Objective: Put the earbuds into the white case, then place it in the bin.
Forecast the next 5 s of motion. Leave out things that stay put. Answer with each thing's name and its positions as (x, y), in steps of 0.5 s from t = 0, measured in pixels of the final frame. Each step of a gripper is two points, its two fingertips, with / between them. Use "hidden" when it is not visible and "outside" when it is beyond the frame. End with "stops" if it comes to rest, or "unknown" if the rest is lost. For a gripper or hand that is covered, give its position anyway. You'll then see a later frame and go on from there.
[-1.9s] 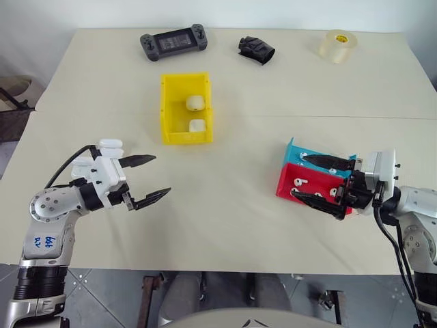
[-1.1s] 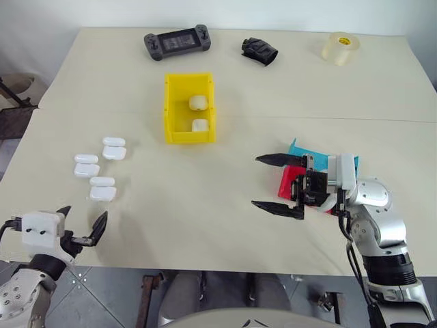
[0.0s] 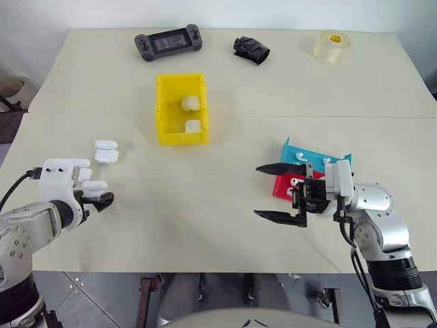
white earbud case: (96, 192) (96, 192) (96, 196) (147, 170) (200, 172) (244, 190) (257, 199) (256, 199) (255, 196) stops
left gripper: (77, 193)/(113, 195) (81, 192)/(115, 193) (82, 199)/(113, 200) (140, 165)/(161, 185) (196, 160)/(210, 191) (243, 174)/(252, 211) (257, 181)/(265, 220) (256, 181)/(265, 219) (255, 179)/(263, 217) stops
right gripper: (255, 169)/(253, 211) (255, 171)/(253, 213) (253, 170)/(251, 213) (286, 163)/(277, 203) (322, 162)/(309, 197) (350, 166)/(333, 195) (331, 155)/(318, 180) (318, 160)/(312, 176) (315, 167)/(311, 179) (316, 171)/(313, 181) (317, 171)/(314, 180)

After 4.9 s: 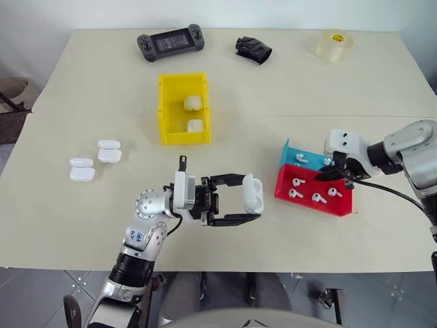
white earbud case: (253, 195) (251, 193) (248, 193) (248, 193) (249, 193) (253, 197) (259, 201) (264, 205) (264, 203) stops
white earbud: (319, 198) (318, 206) (324, 209) (325, 211) stops
red and blue tray: (314, 180) (312, 187) (316, 190) (317, 191) (317, 191) (317, 191) (317, 191) (317, 191) (316, 190) stops
left gripper: (252, 178)/(262, 216) (251, 177)/(259, 215) (247, 176)/(256, 213) (247, 176)/(256, 213) (248, 176)/(257, 213) (253, 180)/(261, 218) (258, 184)/(266, 223) (263, 187)/(270, 227) (263, 185)/(271, 225) stops
right gripper: (318, 169)/(315, 178) (314, 177)/(311, 185) (317, 181)/(314, 189) (318, 175)/(317, 193) (319, 166)/(321, 197) (326, 171)/(327, 205) (322, 187)/(326, 222) (318, 201)/(325, 233) (319, 206)/(324, 223) (319, 207)/(323, 220) (318, 207)/(321, 219)

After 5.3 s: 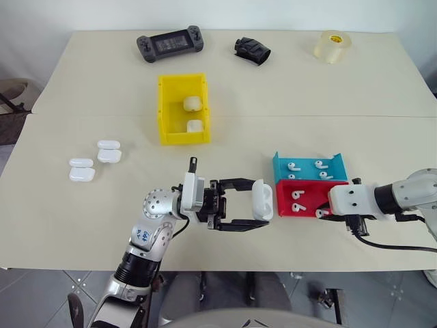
white earbud case: (262, 200) (259, 197) (259, 185) (259, 172) (259, 169) (258, 170) (257, 168) (254, 166) stops
white earbud: (322, 213) (319, 198) (291, 178) (270, 156) (271, 155) (274, 152) (277, 149) (275, 138) (266, 145) (264, 148) (264, 152)
left gripper: (262, 182)/(269, 222) (258, 180)/(266, 219) (257, 170)/(266, 207) (257, 159)/(266, 195) (257, 155)/(267, 192) (256, 157)/(266, 194) (255, 155)/(265, 191) (252, 154)/(263, 189) stops
right gripper: (317, 208)/(319, 218) (317, 191)/(315, 203) (289, 171)/(284, 183) (268, 150)/(259, 161) (269, 148)/(261, 160) (272, 145)/(264, 157) (275, 142)/(267, 154) (272, 131)/(264, 144) (263, 138)/(256, 151) (260, 142)/(254, 154) (261, 145)/(256, 157)

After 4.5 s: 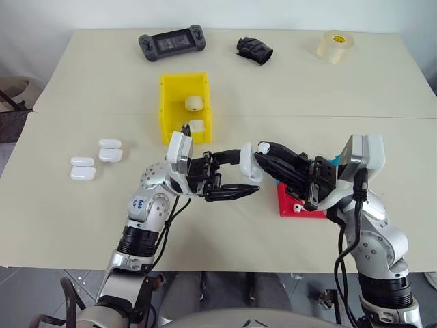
white earbud case: (251, 163) (253, 165) (254, 166) (250, 164) (249, 166) (247, 169) (243, 177) (245, 184) (247, 183) (250, 181) (250, 180)
white earbud: (264, 148) (264, 152) (265, 155) (260, 150) (256, 154) (252, 162) (248, 170) (249, 177) (251, 175) (254, 173) (254, 172)
left gripper: (250, 154)/(260, 187) (251, 155)/(261, 188) (252, 156)/(262, 189) (249, 154)/(259, 187) (247, 155)/(257, 188) (245, 158)/(255, 192) (241, 165)/(253, 200) (242, 170)/(254, 206) (244, 168)/(257, 204) (247, 167)/(260, 202) (247, 166)/(261, 201)
right gripper: (260, 142)/(254, 154) (261, 145)/(256, 157) (263, 148)/(258, 161) (257, 144)/(252, 156) (255, 140)/(250, 159) (279, 143)/(271, 168) (330, 155)/(316, 183) (349, 159)/(335, 187) (337, 156)/(328, 178) (324, 153)/(322, 169) (318, 152)/(317, 165)

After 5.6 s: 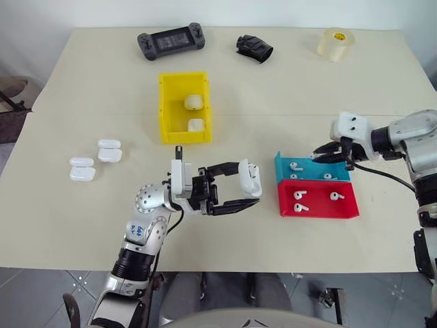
white earbud case: (250, 179) (253, 169) (257, 160) (258, 156) (256, 156) (255, 159) (257, 175) (254, 176) hidden hidden hidden
white earbud: (253, 171) (257, 160) (260, 152) (261, 148) (260, 148) (259, 152) hidden hidden hidden hidden hidden
white earbud: (313, 156) (298, 146) (279, 146) (269, 149) (264, 158) (261, 166) hidden hidden hidden hidden hidden
left gripper: (247, 165)/(260, 200) (250, 156)/(263, 191) (253, 148)/(266, 182) (254, 145)/(267, 178) (253, 145)/(265, 177) (252, 148)/(263, 179) (257, 162)/(262, 192) (253, 161)/(256, 190) (227, 128)/(239, 154) (196, 87)/(218, 110) (177, 68)/(204, 91)
right gripper: (313, 152)/(312, 160) (297, 141)/(293, 150) (278, 140)/(272, 150) (270, 144)/(263, 154) (267, 153)/(261, 167) (280, 159)/(269, 182) (269, 164)/(266, 173) (267, 173)/(265, 177) (286, 167)/(277, 179) (310, 156)/(291, 179) (320, 152)/(296, 179)

